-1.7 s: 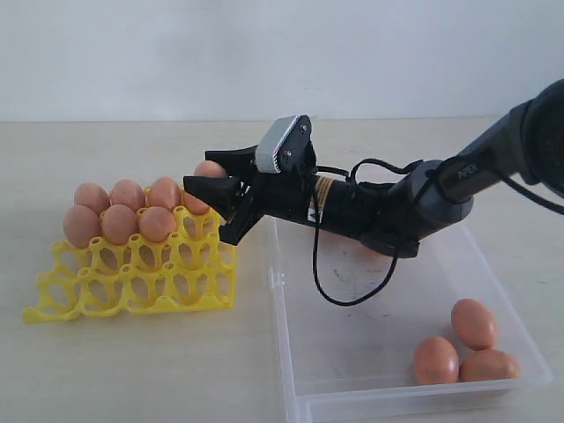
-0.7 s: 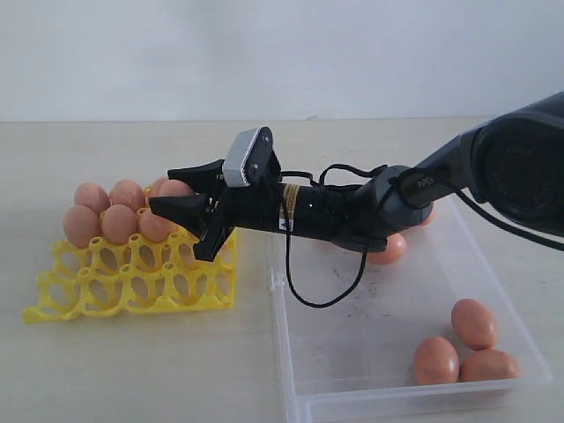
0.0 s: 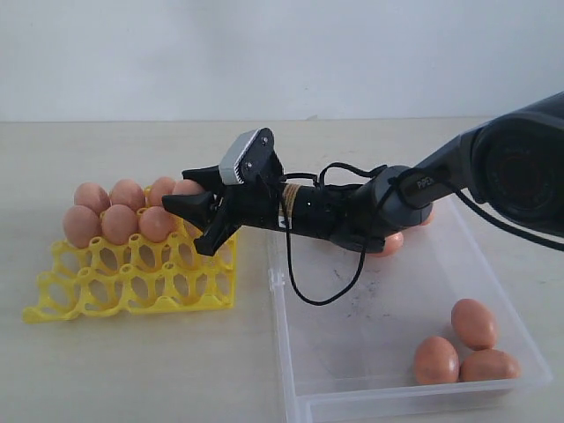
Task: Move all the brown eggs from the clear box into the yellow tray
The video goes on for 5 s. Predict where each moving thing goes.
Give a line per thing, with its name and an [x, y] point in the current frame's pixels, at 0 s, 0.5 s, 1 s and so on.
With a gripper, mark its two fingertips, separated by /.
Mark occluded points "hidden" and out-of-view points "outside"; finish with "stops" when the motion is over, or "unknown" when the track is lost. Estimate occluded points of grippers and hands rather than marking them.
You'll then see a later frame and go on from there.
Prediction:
brown egg: [188, 196] [189, 194] [189, 192] [189, 192] [184, 199] [182, 202] [182, 203] [187, 209] [191, 216] [195, 221] [195, 221]
robot's right gripper: [167, 201]/[184, 179] [168, 199]/[186, 178] [168, 199]/[187, 178] [168, 198]/[187, 178] [163, 207]/[181, 185] [162, 210]/[179, 188] [161, 211]/[178, 188] [161, 210]/[179, 187] [156, 213]/[186, 178] [158, 123]/[158, 123] [200, 144]/[200, 144]

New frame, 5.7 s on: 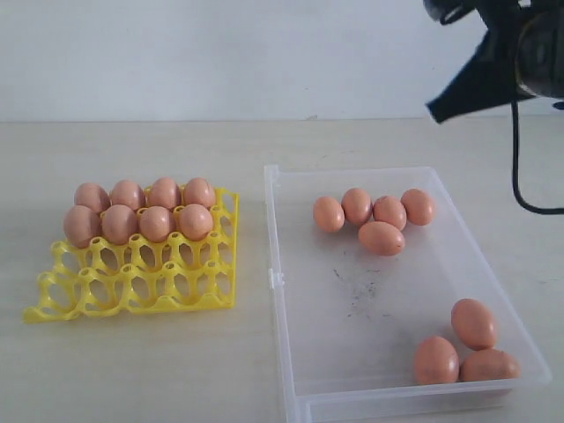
brown egg: [382, 239] [382, 239] [382, 239] [382, 239] hidden hidden [326, 149] [269, 124] [152, 137] [79, 164] [76, 170]
robot's right gripper: [491, 56]/[491, 56] [440, 228]/[440, 228] [370, 246]/[398, 207] [362, 225]/[379, 196] [370, 236]/[389, 209] [359, 253]/[376, 225] [342, 210]/[364, 187] [241, 126]/[269, 103] [133, 172]/[153, 140] [53, 186]/[73, 153] [57, 190]/[77, 158]

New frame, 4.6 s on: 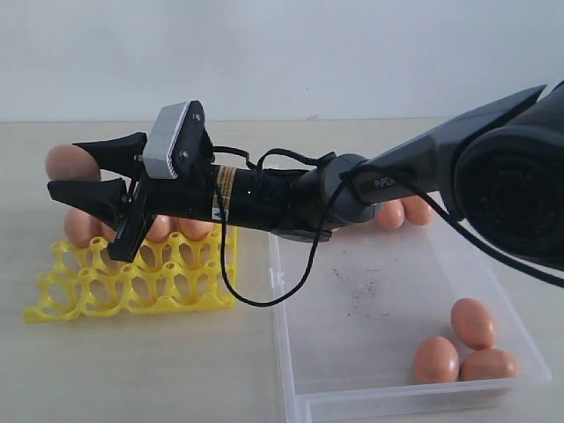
brown egg: [72, 167] [77, 171] [83, 179] [83, 182] [83, 186] [83, 193] [64, 222] [56, 235] [62, 236] [70, 238] [74, 240]
yellow egg tray: [141, 258] [141, 258] [141, 258] [141, 258] [141, 258] [141, 258] [141, 258] [140, 256] [140, 252] [142, 248] [144, 246]
robot's right gripper: [52, 187]/[73, 154] [58, 190]/[79, 158] [65, 198]/[85, 167] [62, 218]/[80, 186] [64, 222]/[81, 190] [68, 210]/[87, 181] [43, 250]/[58, 218] [38, 252]/[55, 221] [52, 249]/[69, 220] [53, 248]/[75, 216] [53, 241]/[77, 210]

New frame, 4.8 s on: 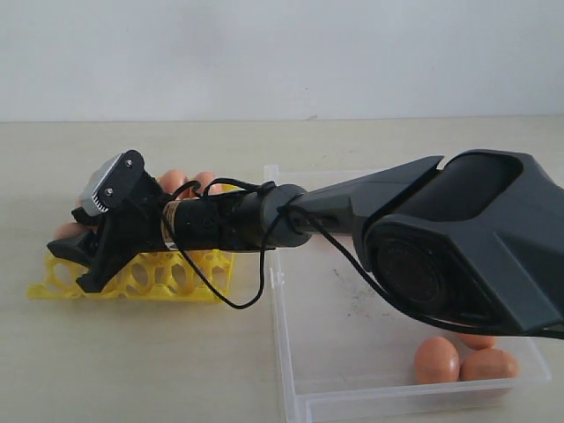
robot's right gripper: [54, 246]/[77, 215] [15, 182]/[46, 158] outside [62, 135]/[62, 135] [340, 109]/[341, 109] [442, 234]/[442, 234] [428, 292]/[463, 276] [445, 311]/[483, 294] [441, 330]/[478, 315] [435, 330]/[466, 314] [386, 245]/[416, 230]

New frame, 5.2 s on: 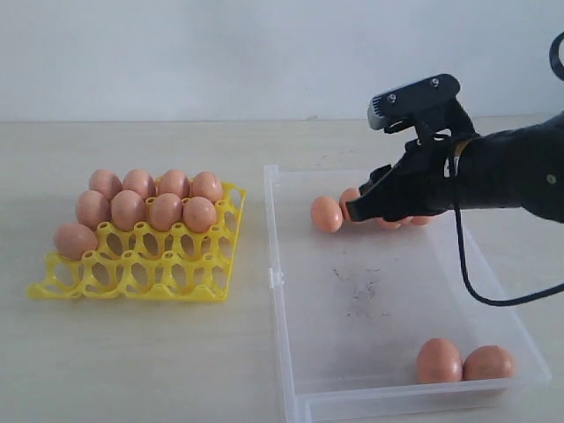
brown egg: [199, 214] [199, 214] [199, 214] [199, 214] hidden hidden hidden hidden hidden hidden [201, 203]
brown egg: hidden [296, 138] [187, 151] [101, 187] [102, 204] [105, 211] [104, 216] [106, 219] [109, 226] [116, 231] [119, 232]
brown egg: [440, 363] [440, 363] [440, 363] [440, 363] [428, 364] stops
yellow egg tray: [144, 246] [144, 246] [144, 246] [144, 246] [144, 246] [144, 245] [145, 244] [146, 241] [147, 238] stops
clear plastic box: [391, 295] [391, 295] [391, 295] [391, 295] [382, 295] [376, 296] stops
robot's right gripper: [365, 195]/[396, 182] [259, 123]/[291, 102] [159, 157]/[181, 133] [75, 192]/[95, 165] [78, 207]/[98, 184] [81, 213]/[100, 191] [81, 220]/[100, 198] [84, 221]/[104, 200] [77, 231]/[106, 200] [45, 183]/[78, 160] [2, 164]/[2, 164]

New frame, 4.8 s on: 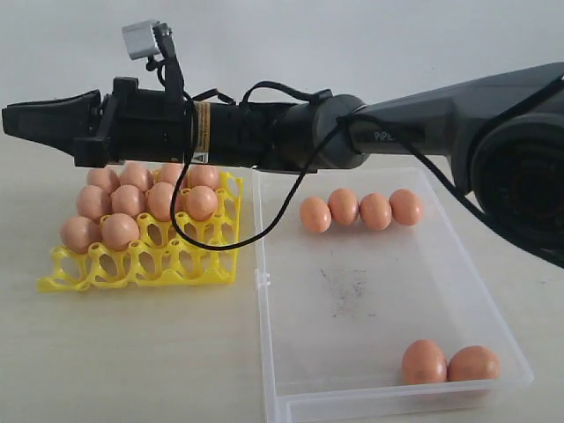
brown egg: [424, 364] [424, 364] [424, 364] [424, 364] [424, 364] [424, 364] [424, 364] [426, 367] [401, 332] [358, 274] [297, 174]
robot's right gripper: [6, 119]/[7, 118] [54, 196]/[54, 196] [153, 83]/[153, 83] [362, 145]/[362, 145] [418, 288]/[418, 288] [390, 322]/[438, 297] [392, 364]/[450, 345] [388, 377]/[445, 359] [399, 380]/[438, 366] [338, 281]/[371, 267] [271, 184]/[302, 171]

